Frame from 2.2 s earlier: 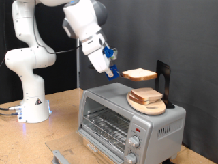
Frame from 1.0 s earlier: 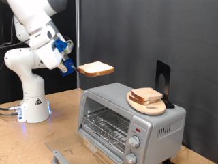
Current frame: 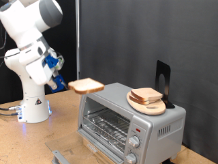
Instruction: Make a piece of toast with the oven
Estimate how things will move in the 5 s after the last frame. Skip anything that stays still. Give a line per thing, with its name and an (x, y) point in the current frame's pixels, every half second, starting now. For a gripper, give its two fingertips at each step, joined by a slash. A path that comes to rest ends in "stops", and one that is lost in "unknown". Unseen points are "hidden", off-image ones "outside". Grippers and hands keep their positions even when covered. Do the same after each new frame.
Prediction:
slice of white bread: (86, 86) (82, 104) (82, 117) (84, 121) (87, 122) (92, 123) (97, 121) (103, 119) (105, 119) (105, 120) (106, 121)
spatula with blue grip block: (62, 84) (58, 100) (57, 113) (59, 117) (63, 118) (68, 119) (74, 117) (80, 114) (82, 114) (82, 115) (78, 115)
gripper: (56, 85)/(58, 81) (51, 102)/(54, 97) (50, 116)/(52, 111) (55, 119)/(56, 114) (55, 120)/(57, 115) (63, 121)/(64, 116) (70, 120)/(71, 115) (78, 116)/(78, 112) (80, 115)/(80, 111) (80, 115)/(79, 112) (67, 117)/(66, 114)

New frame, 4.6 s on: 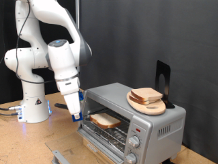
slice of white bread: (105, 121) (106, 121) (107, 121) (110, 120) stops
spatula with blue grip block: (82, 115) (78, 115) (73, 114) (76, 113) (70, 115) (60, 113) (56, 107) (56, 91) (66, 80) (77, 69) (96, 67)
gripper: (78, 116)/(77, 112) (66, 117)/(65, 114) (67, 116)/(67, 112) (72, 114)/(72, 110) (67, 116)/(67, 112) (55, 117)/(55, 113) (51, 113)/(52, 108) (51, 94)/(52, 90) (52, 79)/(53, 74) (72, 73)/(71, 68) (92, 69)/(91, 66)

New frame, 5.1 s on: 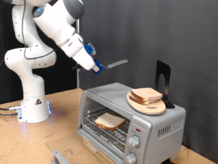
spatula with blue grip block: (100, 66) (112, 71) (118, 81) (119, 84) (119, 85) stops
gripper: (96, 69)/(95, 66) (109, 73)/(108, 70) (115, 83)/(113, 80) (116, 86)/(114, 82) (115, 88)/(112, 81) (112, 80)/(109, 72) (108, 74)/(105, 67) (97, 72)/(95, 63) (81, 84)/(79, 75) (73, 83)/(71, 69) (67, 80)/(66, 65)

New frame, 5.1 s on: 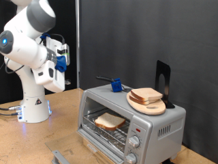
glass oven door with grey handle: (80, 154) (80, 154) (80, 154) (80, 154) (80, 154) (80, 154) (80, 154) (80, 154) (80, 154) (80, 154) (82, 147)
gripper: (68, 80)/(68, 64) (59, 78)/(60, 61) (55, 83)/(59, 65) (49, 97)/(56, 79) (40, 113)/(48, 95) (37, 115)/(45, 97) (35, 132)/(43, 115) (40, 143)/(49, 127) (44, 149)/(52, 133) (53, 147)/(60, 132) (58, 135)/(63, 119)

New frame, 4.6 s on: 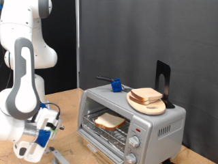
glass oven door with grey handle: (80, 154) (83, 146) (85, 138) (92, 132) (98, 126) (105, 123) stops
gripper: (54, 147)/(62, 131) (59, 131)/(63, 115) (60, 117)/(64, 100) (69, 109)/(72, 92) (79, 110)/(83, 93) (84, 104)/(86, 87) (77, 101)/(80, 85) (75, 105)/(77, 87) (75, 118)/(78, 99) (74, 113)/(72, 93) (72, 119)/(69, 101)

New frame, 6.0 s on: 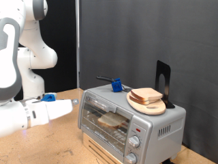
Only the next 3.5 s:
gripper: (75, 102)/(65, 102) (74, 102)/(63, 109) (76, 113)/(66, 124) (83, 116)/(73, 128) (85, 114)/(75, 127) (86, 114)/(76, 126) (99, 114)/(89, 128) (107, 119)/(96, 134)

